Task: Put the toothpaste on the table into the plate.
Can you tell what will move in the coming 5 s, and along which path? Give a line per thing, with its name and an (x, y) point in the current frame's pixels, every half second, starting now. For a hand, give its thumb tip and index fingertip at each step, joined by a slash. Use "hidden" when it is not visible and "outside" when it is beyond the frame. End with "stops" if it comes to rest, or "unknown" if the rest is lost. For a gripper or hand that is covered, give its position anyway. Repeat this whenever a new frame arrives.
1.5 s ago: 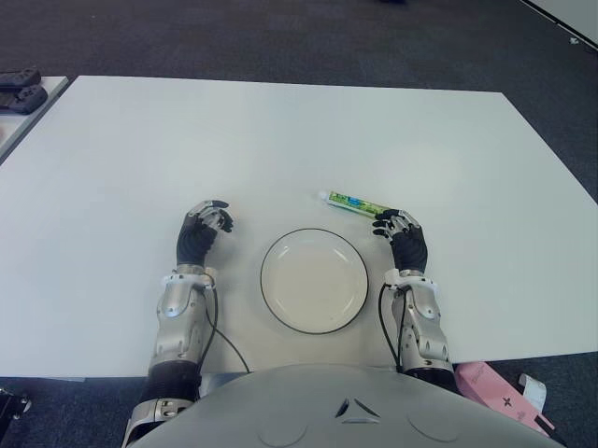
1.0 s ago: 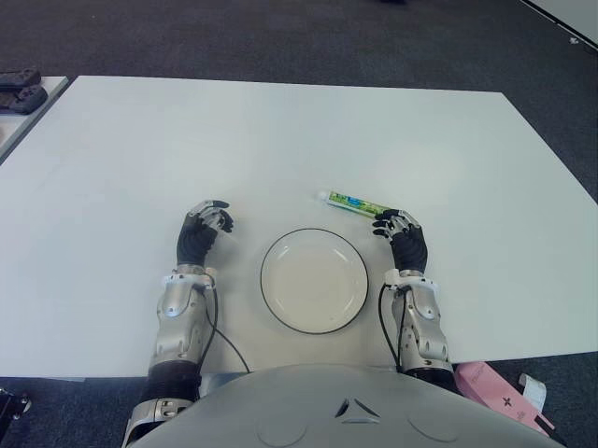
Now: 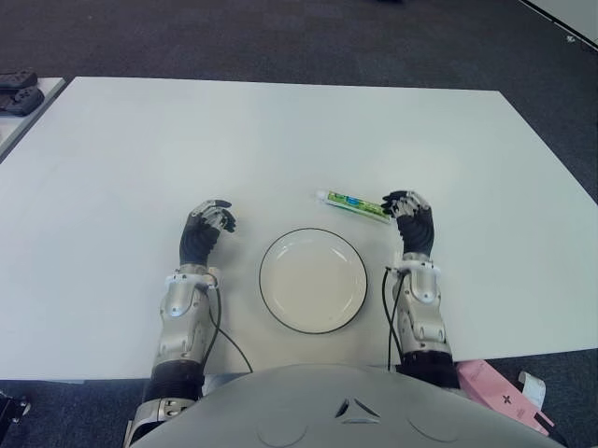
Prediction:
green toothpaste tube: (358, 206) (358, 206) (358, 206) (358, 206) (358, 206) (358, 206) (358, 206) (363, 208) (368, 216) (367, 228) (363, 239)
right robot hand: (392, 206)/(383, 198) (383, 187)/(379, 172) (374, 168)/(376, 146) (365, 148)/(372, 119) (340, 165)/(342, 144) (338, 183)/(337, 165) (340, 192)/(337, 174) (344, 197)/(340, 180) (349, 210)/(342, 192) (348, 231)/(339, 211) (354, 245)/(341, 220)

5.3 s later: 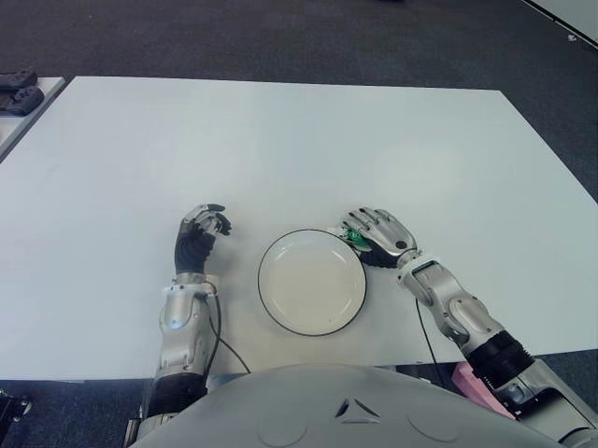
green toothpaste tube: (363, 243) (363, 243) (364, 242) (374, 235) (384, 228) (388, 228) (392, 227) (400, 210) (405, 192) (390, 178) (369, 187)
right robot hand: (356, 248)/(343, 222) (356, 248)/(343, 220) (357, 247)/(346, 217) (361, 245)/(351, 216) (368, 240)/(356, 220) (372, 237)/(360, 220) (376, 234)/(363, 219) (383, 214)/(371, 200) (386, 195)/(373, 180) (374, 182)/(356, 168) (355, 195)/(333, 185)

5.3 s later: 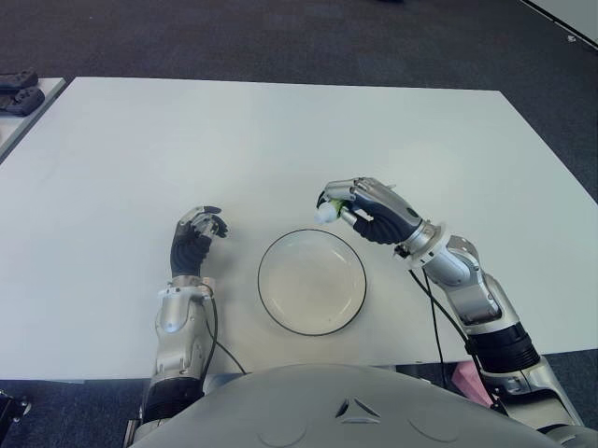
green toothpaste tube: (354, 201) (335, 222) (332, 237) (327, 250) (320, 261) (313, 272) stops
right robot hand: (342, 211)/(319, 203) (326, 233)/(303, 227) (325, 248)/(302, 243) (324, 263)/(301, 254) (320, 277)/(295, 243) (317, 291)/(289, 232) (325, 249)/(302, 180) (320, 172)/(338, 80) (346, 155)/(368, 111) (361, 161)/(378, 137) (372, 173)/(377, 160)

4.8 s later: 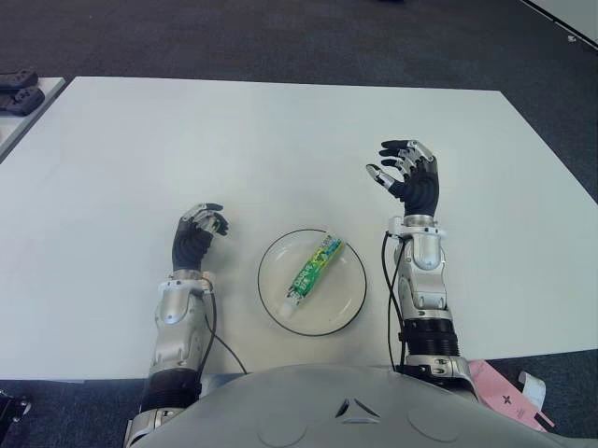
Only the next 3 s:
right robot hand: (367, 167)/(379, 152) (379, 182)/(375, 172) (383, 193)/(373, 185) (383, 201)/(372, 192) (382, 209)/(372, 200) (381, 216)/(371, 205) (379, 219)/(369, 209)

